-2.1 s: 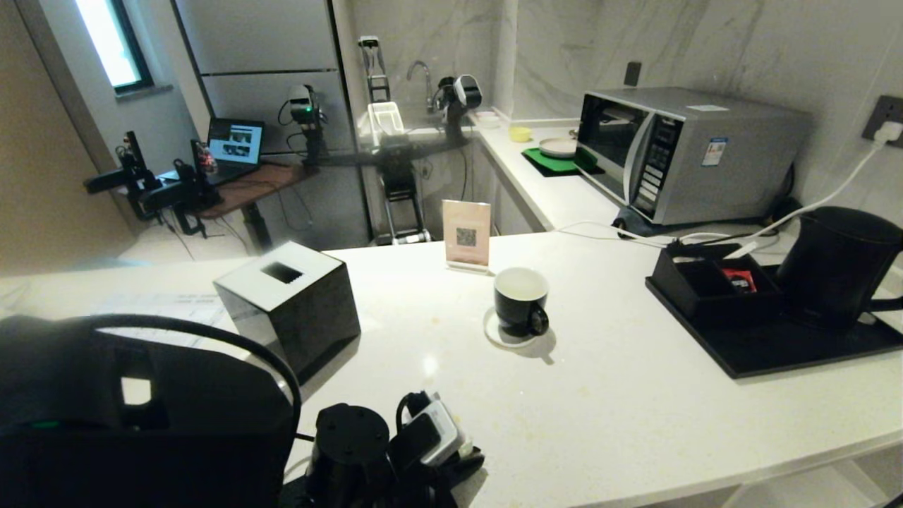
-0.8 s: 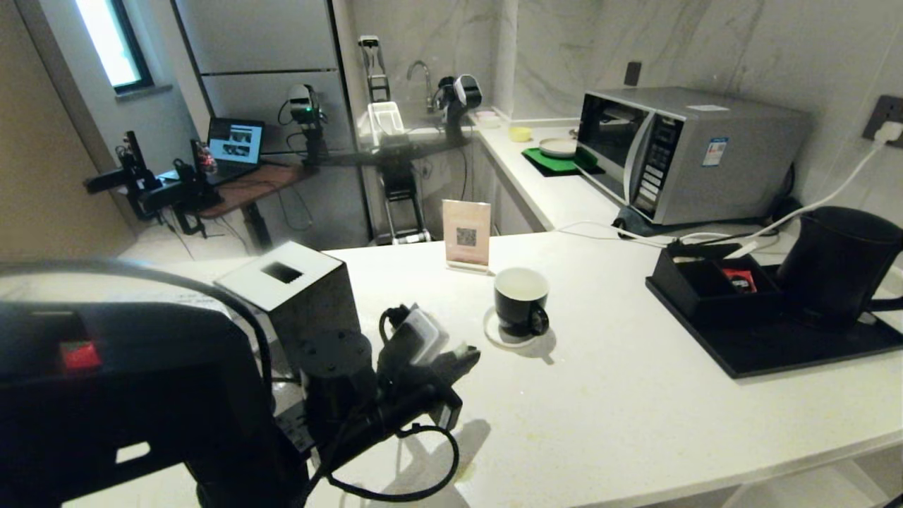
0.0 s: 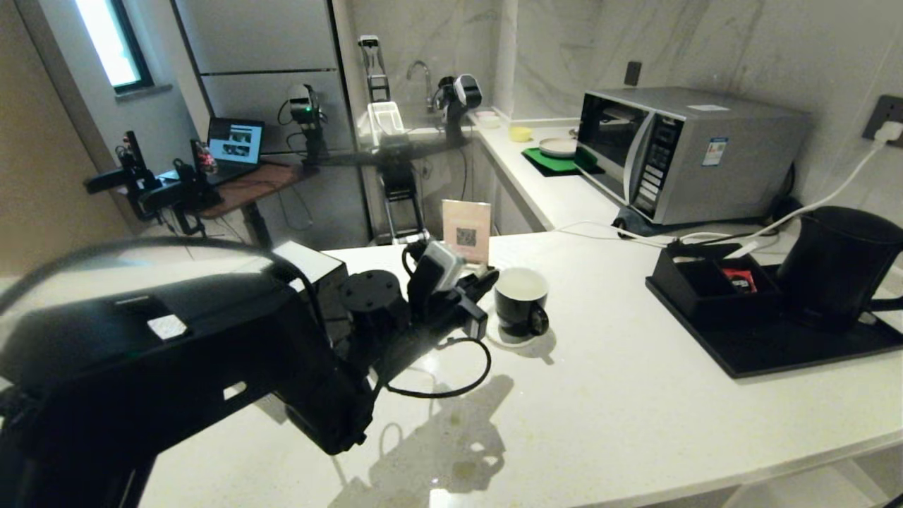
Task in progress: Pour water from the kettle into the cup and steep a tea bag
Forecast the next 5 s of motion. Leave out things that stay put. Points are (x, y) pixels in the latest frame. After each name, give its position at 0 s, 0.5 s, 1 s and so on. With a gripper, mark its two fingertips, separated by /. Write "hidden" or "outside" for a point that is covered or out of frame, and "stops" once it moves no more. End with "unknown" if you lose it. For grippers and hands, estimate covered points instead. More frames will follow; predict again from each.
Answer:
tea bag: (481, 272) (499, 254) (512, 257) (517, 266) (522, 267) (524, 257) (522, 253) (520, 259) (518, 266) (517, 270) (519, 261)
robot's left gripper: (492, 270)/(494, 271) (509, 251)/(511, 252) (521, 253)/(523, 254) (527, 263)/(529, 264) (535, 255)/(537, 256) (537, 241)/(539, 242) (532, 250)/(534, 251) (529, 254)/(531, 255) (525, 263)/(527, 264) (523, 272)/(525, 273) (527, 264)/(529, 265)

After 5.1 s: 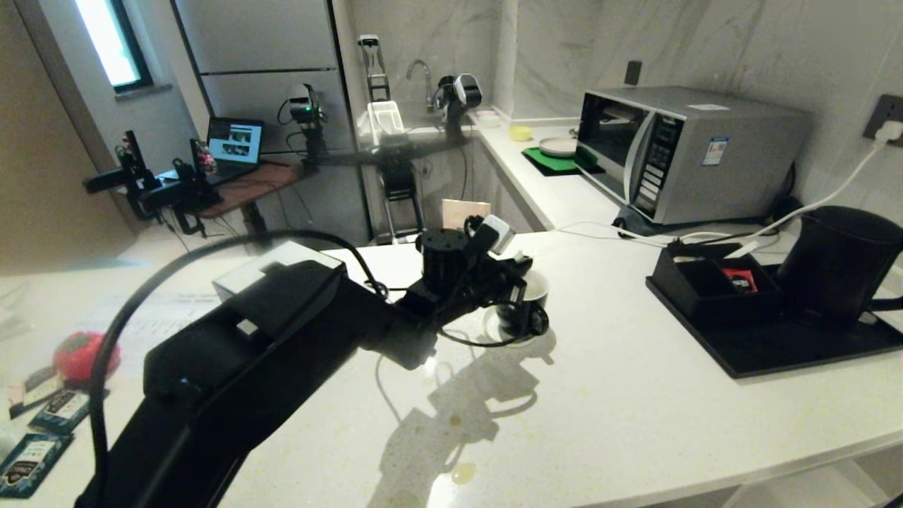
tea bag: (519, 260) (522, 232) (522, 233) (522, 252) (522, 262) (522, 260) (521, 235) (517, 230) (515, 246) (516, 260) (516, 260)
robot's left gripper: (528, 260)/(530, 261) (530, 230)/(532, 231) (531, 234)/(533, 235) (531, 255)/(533, 256) (530, 265)/(532, 266) (530, 262)/(531, 263) (529, 236)/(531, 237) (526, 232)/(528, 233) (524, 248)/(526, 249) (526, 265)/(527, 266) (525, 266)/(526, 267)

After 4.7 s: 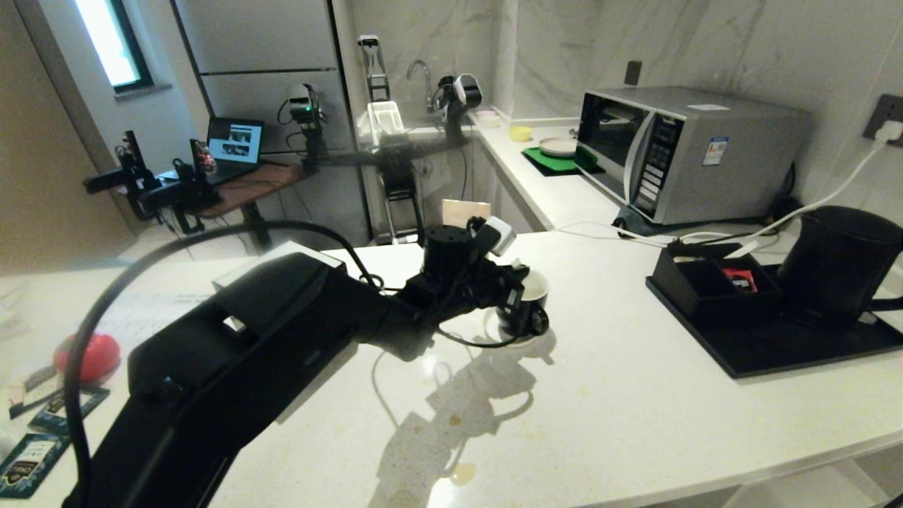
tea bag: (516, 267) (516, 254) (511, 230) (488, 201) (422, 183) (325, 168) (294, 199) (268, 235) (259, 254) stops
robot's left gripper: (525, 269)/(527, 270) (524, 259)/(526, 260) (522, 233)/(524, 234) (497, 205)/(499, 206) (433, 191)/(435, 192) (343, 174)/(345, 175) (295, 210)/(297, 211) (273, 253)/(275, 253) (275, 262)/(278, 262) (281, 267)/(284, 268) (282, 267)/(284, 267)

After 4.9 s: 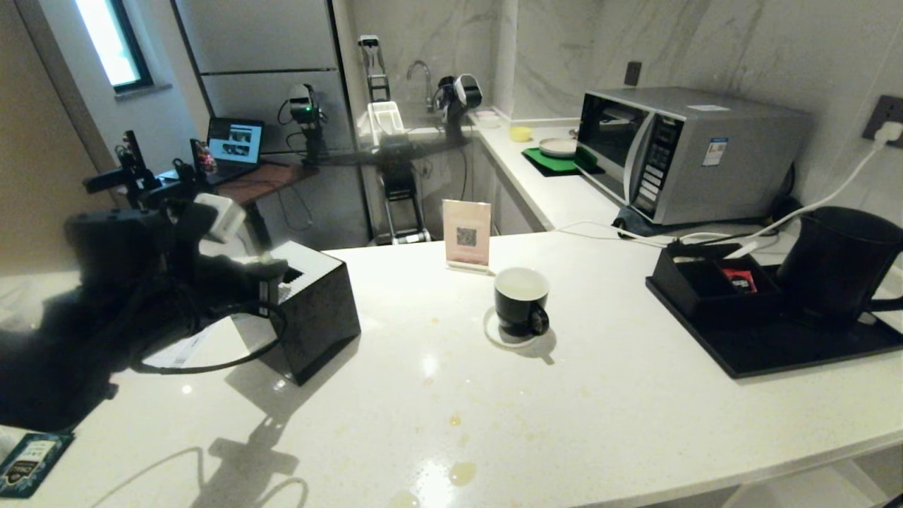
tea bag: (267, 257) (261, 249) (256, 240) (257, 239) (260, 241) (263, 243) (265, 245) (265, 246) (243, 235) (215, 221) (229, 223)
robot's left gripper: (282, 267)/(284, 267) (280, 262)/(283, 263) (270, 242)/(272, 242) (272, 245)/(274, 245) (275, 249)/(277, 250) (262, 246)/(292, 251) (252, 245)/(303, 253) (249, 244)/(308, 254) (243, 233)/(306, 242) (227, 228)/(292, 236) (240, 230)/(305, 240)

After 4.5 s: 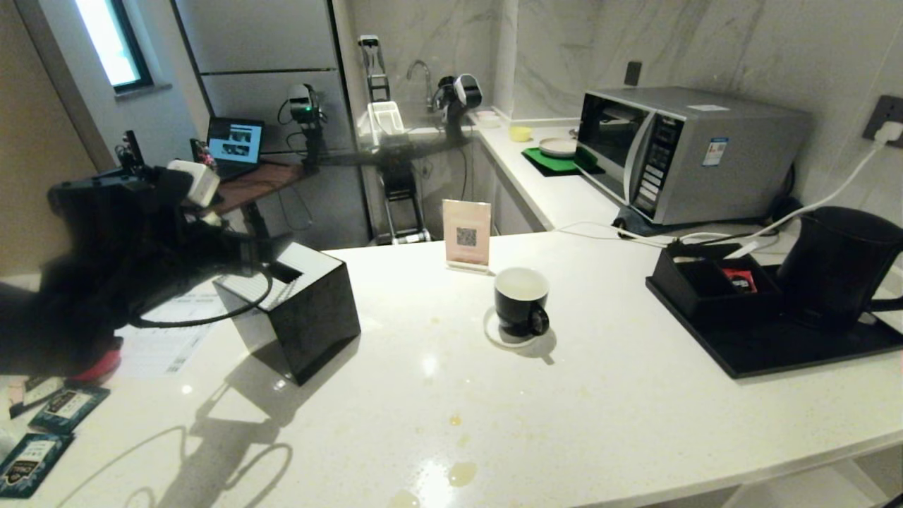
tea bag: (213, 220) (230, 223) (247, 226) (248, 235) (216, 256) (184, 276) (155, 314) (130, 381) (114, 421) hidden hidden
robot's left gripper: (227, 228)/(292, 236) (242, 230)/(306, 240) (264, 235)/(313, 245) (283, 232)/(285, 232) (266, 234)/(268, 234) (228, 249)/(230, 250) (173, 313)/(175, 313) (159, 378)/(161, 378) (129, 445)/(132, 445) outside outside

